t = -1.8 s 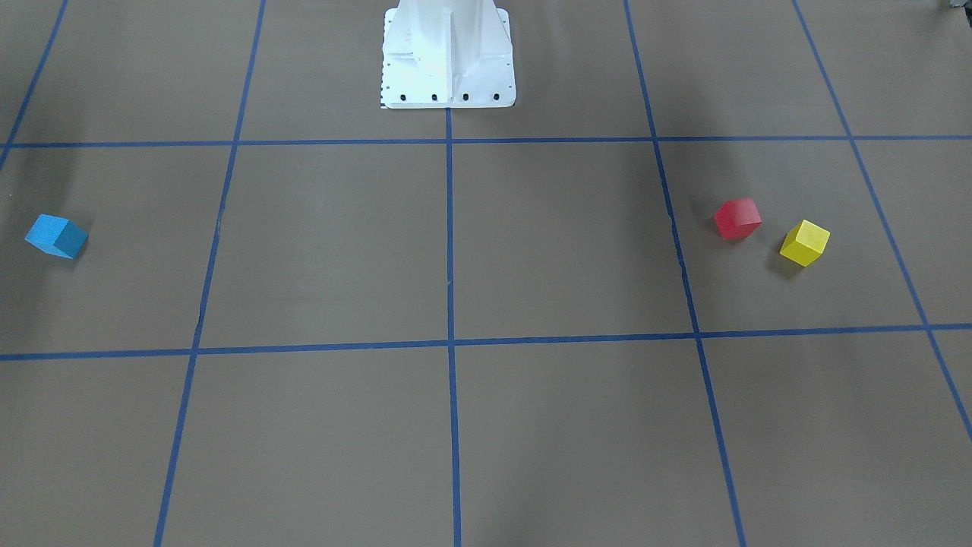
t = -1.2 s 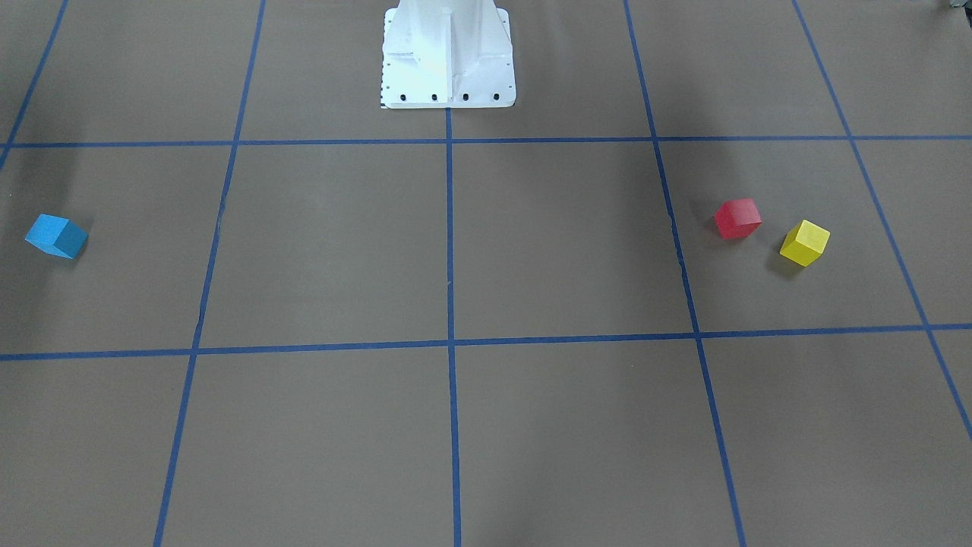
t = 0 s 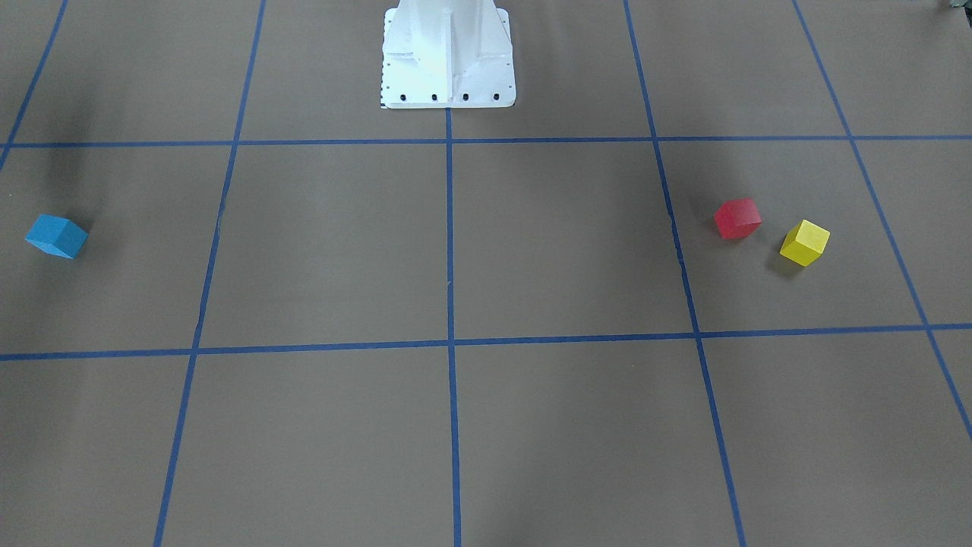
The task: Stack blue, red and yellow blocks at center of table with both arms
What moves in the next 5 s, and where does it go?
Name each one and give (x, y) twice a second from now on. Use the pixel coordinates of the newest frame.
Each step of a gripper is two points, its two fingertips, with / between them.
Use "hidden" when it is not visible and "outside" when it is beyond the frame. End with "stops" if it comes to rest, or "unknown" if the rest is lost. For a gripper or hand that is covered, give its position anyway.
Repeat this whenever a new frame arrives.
blue block: (56, 236) (56, 236) (56, 236) (56, 236) (80, 246) (170, 287) (256, 293) (338, 287) (420, 281) (442, 280) (442, 280)
robot's right gripper: outside (51, 232)/outside (66, 249)/(12, 237) (72, 250)/(26, 241) (87, 257)/(55, 255) (183, 299)/(148, 305) (343, 311)/(309, 314) (446, 302)/(414, 303) (469, 287)/(424, 287) (465, 300)/(407, 299) (311, 339)/(236, 345)

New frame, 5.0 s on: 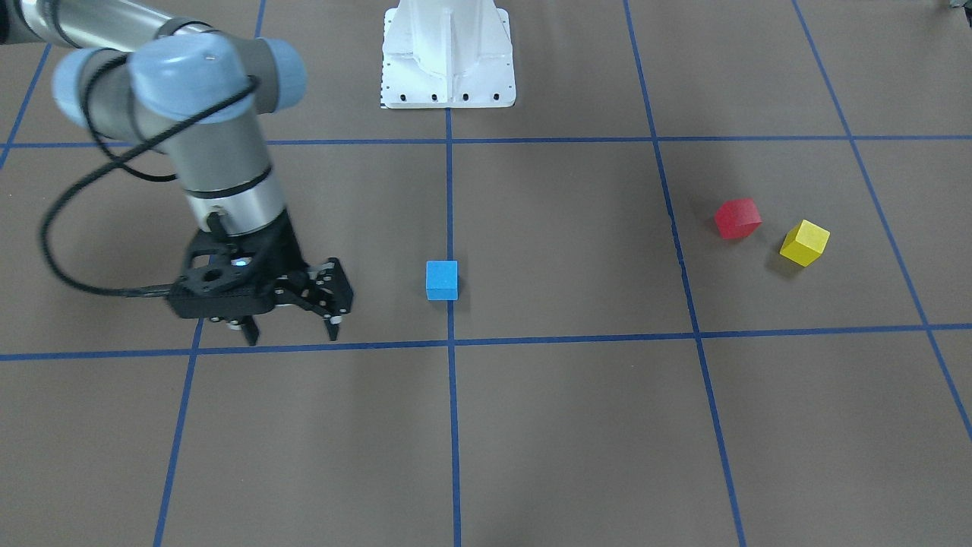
red block: (738, 219) (738, 219) (738, 219) (738, 219) (738, 219) (735, 220) (669, 238) (602, 256) (543, 264) (489, 263) (440, 263)
robot's left gripper: outside outside/(952, 208) (847, 246)/(793, 242) (773, 232)/(724, 231) (766, 224)/(719, 223) (743, 221)/(715, 220) (704, 230)/(672, 226) (584, 272)/(550, 266) (466, 274)/(432, 270) (453, 270)/(420, 268) (456, 272)/(423, 271)
robot's right gripper: (333, 337)/(260, 341) (24, 332)/outside outside outside outside outside outside stops

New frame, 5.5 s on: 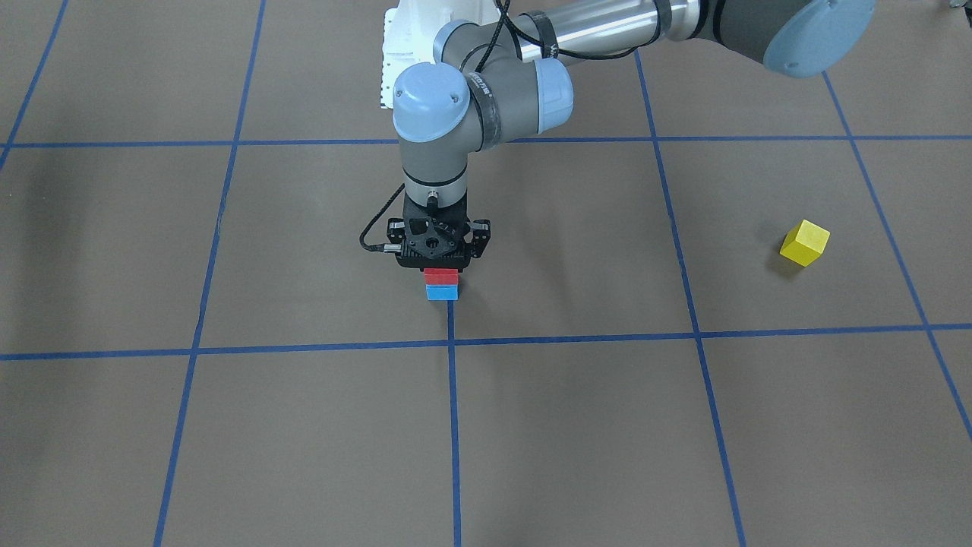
robot's left gripper: (457, 272)/(424, 271) (455, 271)/(423, 271) (456, 272)/(423, 271) (459, 270)/(415, 268) (499, 269)/(441, 263) (661, 267)/(602, 250) (796, 239)/(742, 218) (840, 231)/(791, 206) (837, 250)/(789, 228) (838, 261)/(789, 240) (826, 262)/(795, 249)

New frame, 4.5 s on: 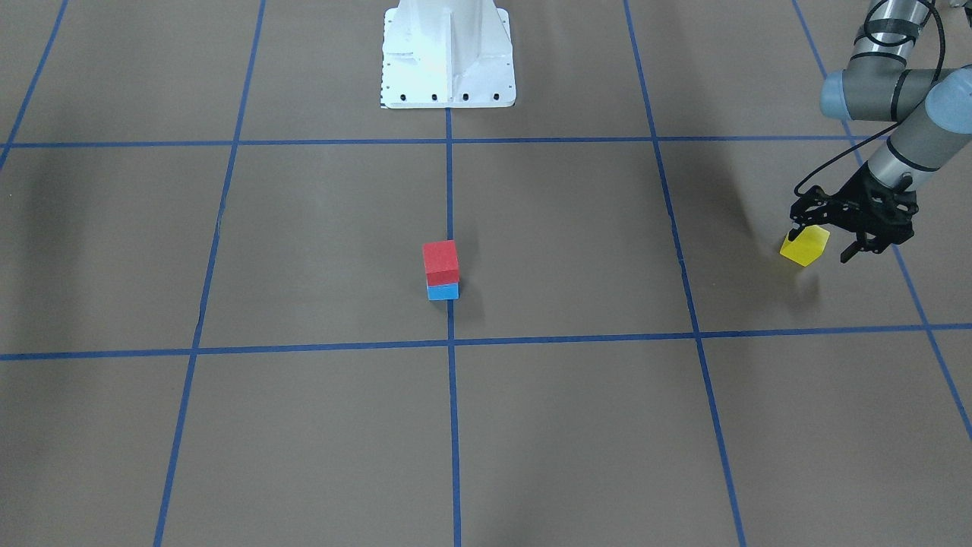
yellow block: (805, 243) (810, 247) (780, 243) (670, 248) (578, 242) (487, 237) (440, 236) (440, 239) stops
robot's left gripper: (838, 261)/(790, 240) (824, 262)/(795, 250) (800, 259)/(769, 247) (701, 266)/(666, 257) (528, 251)/(491, 250) (467, 252)/(430, 253) (456, 250)/(421, 251) (458, 253)/(422, 255) (462, 249)/(407, 251) (514, 249)/(448, 245) (772, 264)/(696, 247)

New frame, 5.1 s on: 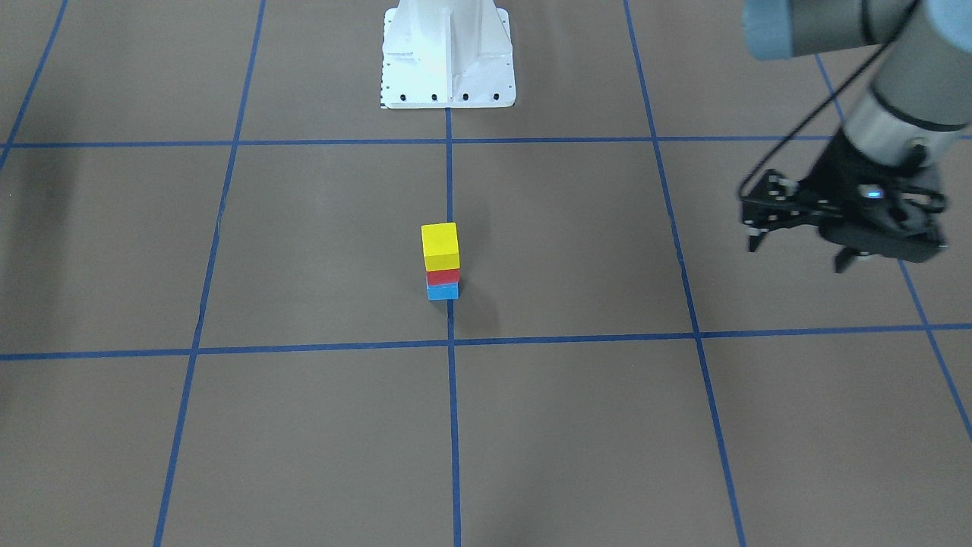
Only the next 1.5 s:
robot's left gripper: (833, 268)/(754, 248) outside outside outside

